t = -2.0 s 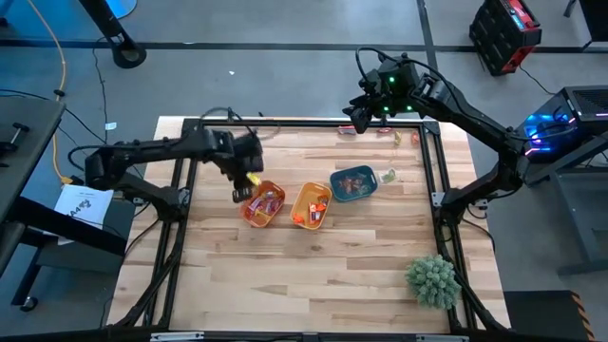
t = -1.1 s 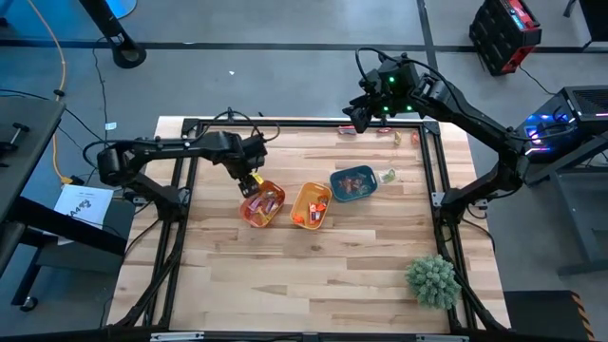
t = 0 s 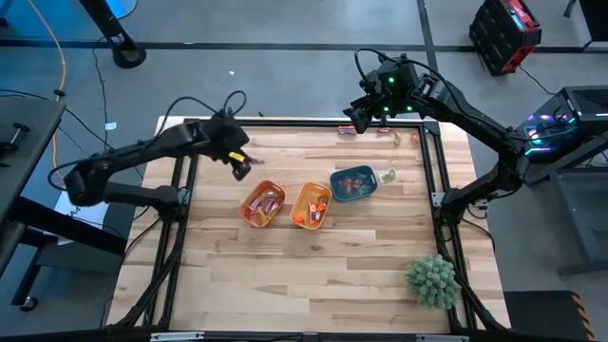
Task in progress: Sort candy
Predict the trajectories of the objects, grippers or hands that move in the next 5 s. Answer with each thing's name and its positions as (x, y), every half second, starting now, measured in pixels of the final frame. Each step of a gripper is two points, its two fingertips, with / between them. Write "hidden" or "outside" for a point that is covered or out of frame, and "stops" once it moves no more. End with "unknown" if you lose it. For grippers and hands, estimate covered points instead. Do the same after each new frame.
orange-red wrapped candy: (347, 130) (347, 130) (347, 130) (347, 130) (347, 130) (347, 130) (322, 175) (312, 194) stops
robot's left gripper: (250, 160)/(250, 160) (261, 202)/(262, 203) (261, 177)/(265, 185) (277, 133)/(284, 140) (279, 131)/(286, 137) (278, 128)/(285, 134) (263, 102)/(272, 106) stops
robot's right gripper: (344, 112)/(351, 105) (344, 112)/(351, 105) (355, 117)/(363, 109) (348, 120)/(355, 115) (349, 131)/(355, 124) (347, 131)/(348, 130) (326, 172)/(326, 172) (314, 193)/(314, 188) (343, 166)/(345, 158) (384, 168)/(390, 162) (390, 172)/(398, 168)

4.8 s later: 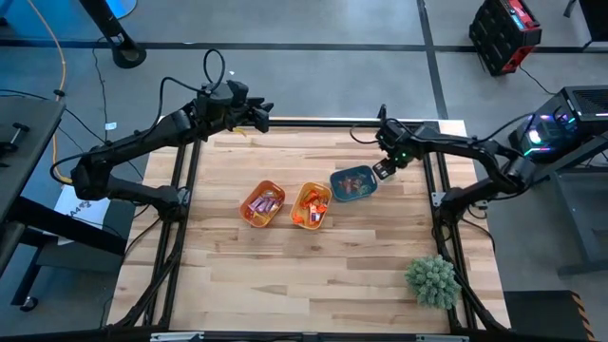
green candy in clear wrapper: (388, 177) (388, 177) hidden (354, 183) stops
gold wrapped candy: hidden hidden hidden hidden hidden hidden (391, 140) (363, 147) (330, 157) (282, 185) (270, 193)
robot's left gripper: (263, 100)/(272, 104) (263, 100)/(272, 104) (257, 91)/(265, 97) (256, 91)/(264, 96) (256, 92)/(265, 96) (256, 92)/(265, 96) (256, 92)/(265, 96) (256, 90)/(265, 96) (250, 78)/(260, 83) stops
robot's right gripper: (387, 169)/(395, 164) (391, 173)/(394, 172) (379, 155)/(379, 155) (359, 171)/(361, 170) (383, 132)/(392, 128) (393, 132)/(402, 133) (394, 134)/(399, 135) (388, 137)/(389, 137) (330, 157)/(330, 157) (284, 180)/(284, 180) (272, 187)/(274, 184)

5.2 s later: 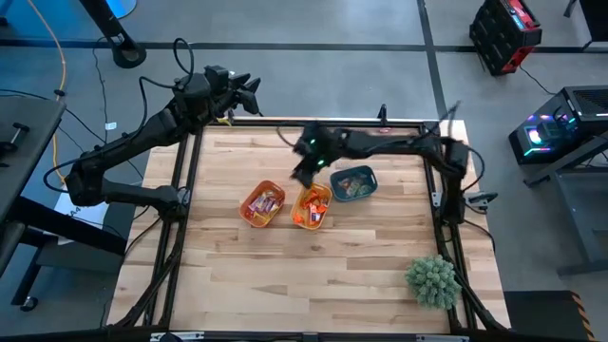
pink wrapped candy: (385, 130) hidden hidden hidden hidden hidden (270, 184) (269, 195) stops
robot's right gripper: (289, 178)/(291, 173) (369, 134)/(376, 134) (379, 127)/(385, 131) (380, 131)/(384, 134) (343, 130)/(343, 130) (294, 164)/(294, 164) (274, 194)/(275, 193) (291, 174)/(293, 168) (357, 134)/(363, 130) (404, 128)/(412, 127) (408, 131)/(417, 131)

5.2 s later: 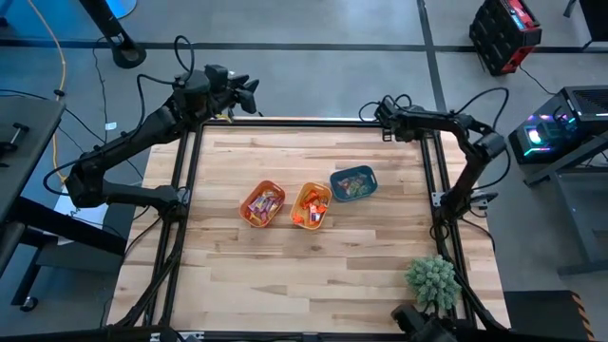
red tray: (262, 204) (262, 204) (262, 204) (262, 204) (262, 204) (262, 204) (262, 204) (262, 204) (262, 204) (273, 206) (281, 207)
purple wrapped candy: (256, 203) (256, 203) (256, 203) (256, 203) (256, 203) (256, 203) (256, 203) (256, 203) (256, 203) (268, 206) (276, 207)
gold wrapped candy: (269, 195) (269, 195) (269, 195) (269, 195) (269, 195) (269, 195) (269, 195) (269, 195) (269, 195) (277, 196) (282, 196)
pink wrapped candy: (269, 197) (269, 197) (269, 197) (269, 197) (269, 197) (269, 197) (269, 197) (269, 197) (269, 197) (277, 197) (283, 198)
robot's left gripper: (248, 77)/(257, 80) (252, 79)/(261, 84) (252, 79)/(261, 84) (252, 79)/(261, 85) (252, 79)/(260, 84) (258, 90)/(266, 95) (263, 114)/(270, 119) (239, 152)/(241, 153) (237, 196)/(237, 196) (255, 209)/(255, 209) (272, 218)/(272, 218)
robot's right gripper: (410, 136)/(417, 135) (409, 142)/(413, 142) (413, 143)/(415, 143) (408, 143)/(408, 143) (378, 138)/(378, 138) (361, 181)/(361, 181) (359, 185)/(361, 183) (359, 200)/(361, 196) (356, 204)/(356, 204) (347, 209)/(347, 209) (332, 210)/(332, 210)

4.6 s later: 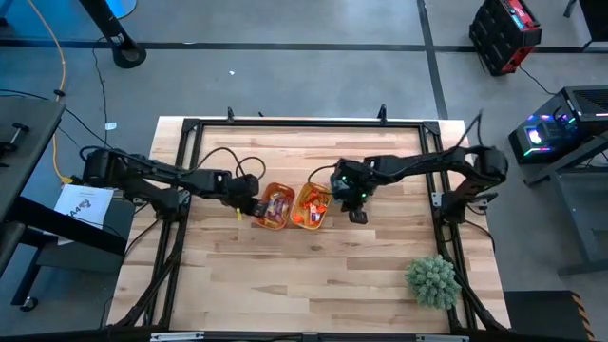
red tray: (275, 206) (282, 207) (289, 199) (295, 195) stops
orange tray: (311, 206) (314, 204) (320, 197) (325, 194) stops
teal tray: (353, 183) hidden (363, 181) (365, 181) (367, 182) (368, 190) (364, 203) (364, 204) (360, 199) (356, 194) (356, 194)
purple wrapped candy: (271, 206) (278, 208) (285, 201) (289, 197) stops
orange-red wrapped candy: (311, 198) (310, 196) (318, 190) stops
green candy in clear wrapper: hidden hidden hidden (370, 183) (369, 183) hidden (363, 207) (364, 206) (361, 201) (358, 196) (358, 196)
gold wrapped candy: (278, 196) (283, 196) (291, 189) (295, 185) stops
pink wrapped candy: (278, 198) (284, 198) (292, 191) (296, 187) stops
robot's left gripper: (257, 212)/(257, 212) (273, 219)/(273, 219) (274, 208)/(274, 208) (281, 202)/(281, 202) (281, 199)/(281, 199) (281, 199)/(281, 199) (281, 199)/(281, 199) (281, 196)/(281, 196) (281, 192)/(281, 192) (272, 194)/(272, 194) (259, 194)/(259, 194)
robot's right gripper: (343, 211)/(343, 211) (330, 208)/(330, 208) (332, 198)/(332, 198) (337, 193)/(337, 193) (349, 172)/(349, 172) (347, 195)/(347, 195) (375, 216)/(375, 216) (393, 211)/(393, 211) (378, 186)/(378, 186) (379, 177)/(379, 177) (379, 175)/(379, 175)

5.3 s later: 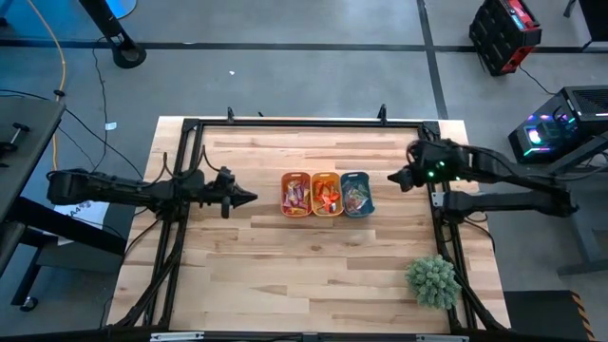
robot's left gripper: (258, 198)/(258, 198) (257, 196)/(257, 196) (255, 194)/(255, 194) (246, 195)/(246, 195) (239, 183)/(239, 183) stops
robot's right gripper: (386, 177)/(386, 177) (384, 177)/(384, 177) (376, 188)/(376, 188) (372, 200)/(372, 200) (380, 195)/(380, 195) (383, 188)/(383, 188) stops

